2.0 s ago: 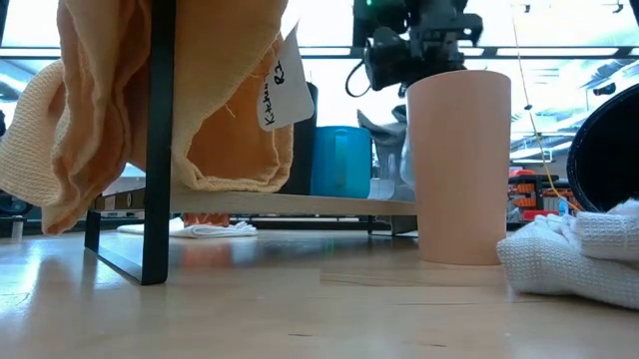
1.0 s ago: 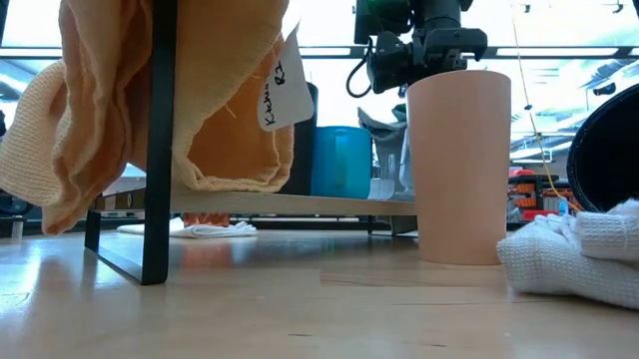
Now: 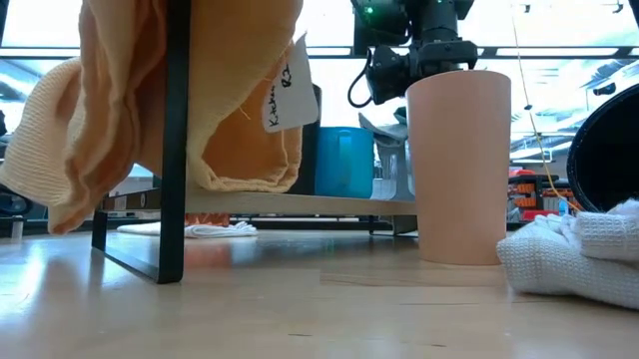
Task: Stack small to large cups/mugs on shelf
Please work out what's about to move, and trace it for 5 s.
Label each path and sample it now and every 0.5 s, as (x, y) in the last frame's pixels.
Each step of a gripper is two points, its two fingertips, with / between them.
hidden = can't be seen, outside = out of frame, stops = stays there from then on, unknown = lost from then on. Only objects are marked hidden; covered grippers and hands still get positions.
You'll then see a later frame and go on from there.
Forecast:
right gripper: (417, 160)/(457, 160) (413, 142)/(451, 142) (412, 120)/(449, 120) (428, 50)/(442, 49) (447, 25)/(455, 24) outside outside outside outside outside outside

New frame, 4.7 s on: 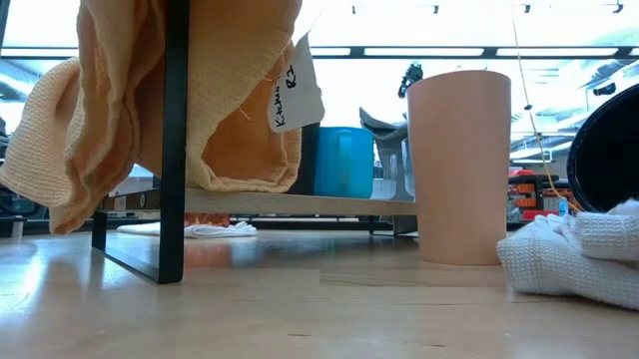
black enamel mug: (627, 154) (627, 154) (627, 154) (628, 133) (630, 107) (631, 86) hidden hidden hidden (376, 9) (382, 23)
right gripper: outside outside (635, 72)/(637, 90) outside outside outside outside outside outside outside (322, 18)/(362, 6)

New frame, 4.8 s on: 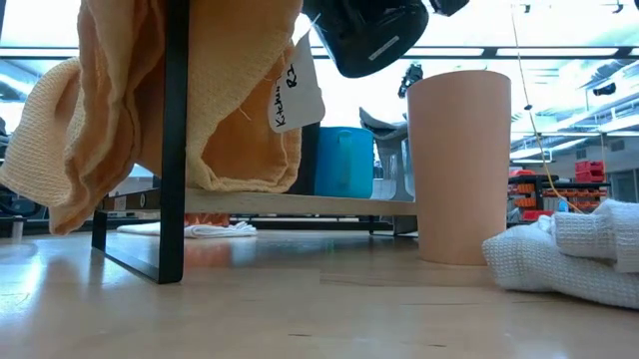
black enamel mug: (363, 22) (411, 26) (432, 28) (414, 27) (396, 26) (419, 4) (389, 1) (419, 42) (415, 55) (412, 66) (414, 72)
right gripper: (306, 14)/(344, 4) (347, 25)/(389, 9) (366, 29)/(409, 11) (349, 20)/(394, 8) (332, 12)/(379, 6) outside outside (360, 12)/(401, 8) (350, 24)/(394, 20) (345, 38)/(389, 33) (344, 41)/(389, 37)

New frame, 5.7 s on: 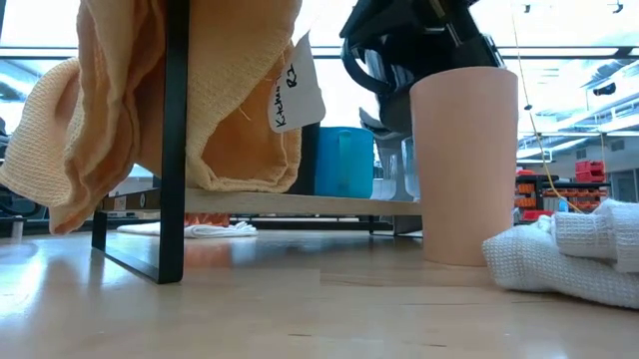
black enamel mug: (416, 80) (422, 66) (405, 67) (384, 68) (384, 83) (384, 98) (384, 104) (391, 102) (392, 110) (389, 124) (384, 134)
tall pink cup: (465, 166) (485, 162) (482, 162) (478, 162) (479, 159) (481, 157) (466, 155) (459, 154) stops
white knitted towel: (569, 253) (582, 255) stops
right gripper: (342, 46)/(389, 44) (350, 21)/(395, 29) (336, 29)/(379, 33) (318, 40)/(359, 40) (319, 57)/(359, 56) (319, 73)/(359, 71) (319, 80)/(359, 78) (326, 77)/(365, 75) (328, 84)/(366, 82) (326, 98)/(364, 96) (322, 102)/(350, 106)

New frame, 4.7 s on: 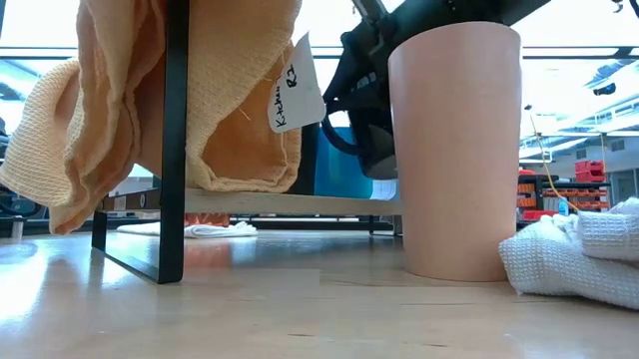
black enamel mug: (387, 130) (381, 136) (373, 145) (367, 153) stops
right gripper: (324, 104)/(363, 101) (321, 101)/(340, 110) (318, 99)/(326, 117) (317, 88)/(325, 107) (357, 53)/(366, 71) outside outside (458, 67)/(493, 76) (464, 70)/(499, 78) (464, 70)/(499, 78) (457, 70)/(492, 78)

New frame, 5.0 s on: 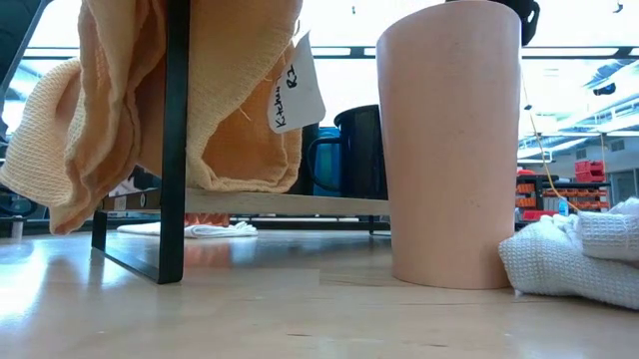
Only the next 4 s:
translucent orange cup: (206, 191) (206, 191) (206, 191) (206, 191) (206, 191) (212, 189) hidden (298, 12) (314, 12)
right gripper: (457, 70)/(492, 78) (452, 65)/(487, 73) (452, 65)/(487, 73) (449, 65)/(484, 73) (449, 65)/(484, 73) (449, 65)/(484, 73) (460, 68)/(495, 76) (467, 64)/(502, 72) (469, 57)/(504, 65)
left gripper: outside outside outside outside (190, 168)/(220, 168) (196, 166)/(224, 166) (209, 108)/(237, 108) outside outside

